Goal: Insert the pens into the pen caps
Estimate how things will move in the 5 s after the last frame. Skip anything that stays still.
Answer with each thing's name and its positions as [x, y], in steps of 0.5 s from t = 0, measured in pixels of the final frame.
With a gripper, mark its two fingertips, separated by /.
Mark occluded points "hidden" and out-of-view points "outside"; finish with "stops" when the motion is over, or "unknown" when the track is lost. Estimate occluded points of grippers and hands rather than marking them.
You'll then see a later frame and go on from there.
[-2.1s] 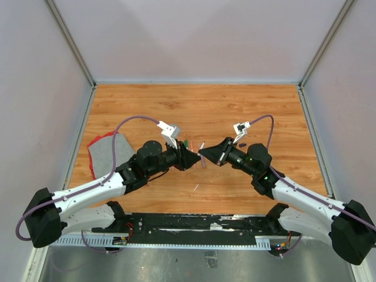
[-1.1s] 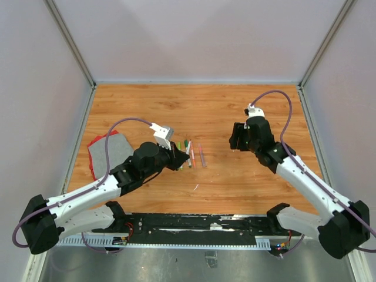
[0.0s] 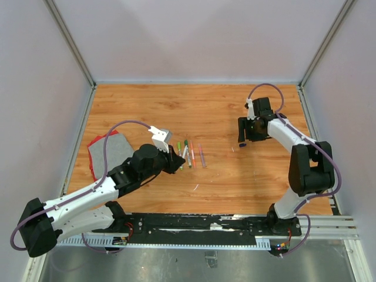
dark blue pen cap: [242, 145] [242, 145] [242, 145] hidden hidden hidden hidden [229, 175] stops
robot's right gripper: [239, 141]/[251, 140] [239, 144]/[249, 143] [238, 146]/[246, 145] [238, 146]/[244, 145] [223, 155]/[229, 156] [229, 168]/[234, 172] [228, 172]/[234, 176] [225, 171]/[233, 176] [225, 163]/[236, 163] [224, 170]/[234, 163] [220, 174]/[228, 167]

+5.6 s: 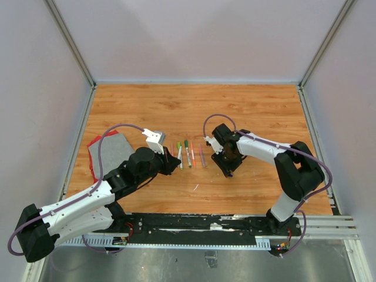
white pen: [179, 153] [179, 153] [180, 149] [190, 141] [206, 140] [210, 146] [215, 150] [217, 151] stops
dark blue pen cap: [229, 175] [229, 175] hidden hidden [241, 149] [236, 144] [227, 140] stops
robot's left gripper: [179, 160]/[179, 160] [179, 160]/[179, 160] [178, 156]/[179, 156] [189, 147]/[189, 147] [206, 146]/[206, 146] [209, 151]/[209, 152] [214, 156]/[214, 156] [216, 157]/[217, 157] stops
robot's right gripper: [226, 176]/[231, 171] [226, 175]/[229, 173] [227, 170]/[229, 168] [228, 154]/[231, 154] [241, 145]/[243, 145] [237, 140]/[239, 140] [228, 136]/[230, 136] [224, 137]/[225, 136] stops

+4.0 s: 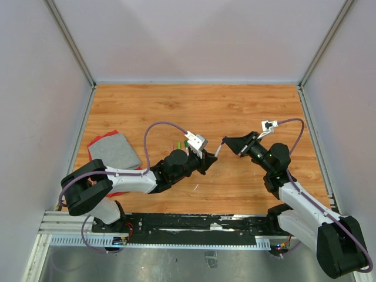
white pen: [218, 151] [219, 152] [219, 152] [219, 152] [219, 153] [219, 153] [219, 153] [219, 153] [219, 153] [218, 155] [214, 162]
dark blue pen cap: [223, 142] [224, 140] [224, 141] [223, 142] [222, 144] [223, 143] [224, 143] [224, 144] [223, 146] [221, 148] [217, 155]
robot's left gripper: [216, 157]/[217, 157] [217, 158]/[217, 158] [217, 158]/[218, 158] [217, 158]/[218, 158] [217, 159]/[218, 159] [218, 159]/[218, 159] [218, 159]/[218, 159] [218, 159]/[218, 159] [218, 159]/[218, 159] [217, 160]/[217, 160] [213, 165]/[214, 165]
robot's right gripper: [224, 138]/[225, 138] [224, 137]/[225, 137] [225, 138]/[226, 138] [224, 139]/[225, 139] [222, 140]/[224, 140] [224, 140]/[225, 140] [225, 139]/[226, 139] [225, 140]/[227, 140] [224, 142]/[225, 142] [221, 145]/[223, 145] [216, 152]/[218, 152]

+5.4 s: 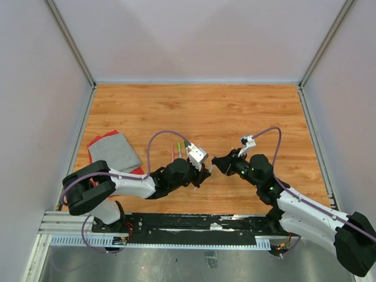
white pen: [211, 168] [211, 169] [214, 165] [215, 162] [215, 159] [215, 157] [215, 157] [215, 157] [216, 154] [219, 150] [219, 150]
dark blue pen cap: [213, 162] [214, 162] [216, 158] [217, 155] [217, 152] [217, 150] [217, 150] [217, 150] [218, 146] [221, 141] [222, 138]
robot's left gripper: [210, 172]/[210, 172] [209, 175]/[209, 176] [213, 171]/[213, 171] [216, 164]/[216, 165] [215, 163]/[215, 163] [215, 162]/[215, 163] [215, 162]/[215, 163] [215, 162]/[215, 163] [215, 162]/[215, 162] [211, 157]/[219, 164] [194, 144]/[206, 148]
robot's right gripper: [212, 160]/[214, 160] [211, 165]/[213, 164] [214, 159]/[216, 158] [217, 156]/[221, 154] [221, 158]/[229, 155] [217, 161]/[223, 159] [215, 159]/[220, 158] [212, 156]/[217, 155] [212, 155]/[213, 155] [215, 148]/[217, 148] [222, 146]/[223, 146]

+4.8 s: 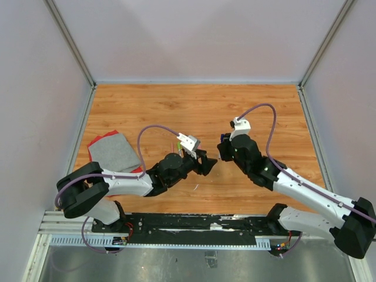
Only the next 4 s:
white pen: [220, 148] [217, 152] [213, 153] stops
dark blue pen cap: [222, 138] hidden hidden hidden hidden hidden [210, 145] stops
robot's left gripper: [206, 152]/[217, 159] [187, 144]/[200, 145] [182, 144]/[196, 144] [181, 144]/[195, 144] [182, 144]/[195, 145] [181, 144]/[195, 144] stops
robot's right gripper: [219, 145]/[221, 145] [216, 148]/[217, 148] [212, 152]/[213, 151] [211, 153]/[212, 153] [209, 153]/[214, 152] [208, 144]/[219, 142] [221, 147]/[242, 143] [246, 153]/[268, 152] [248, 154]/[270, 153]

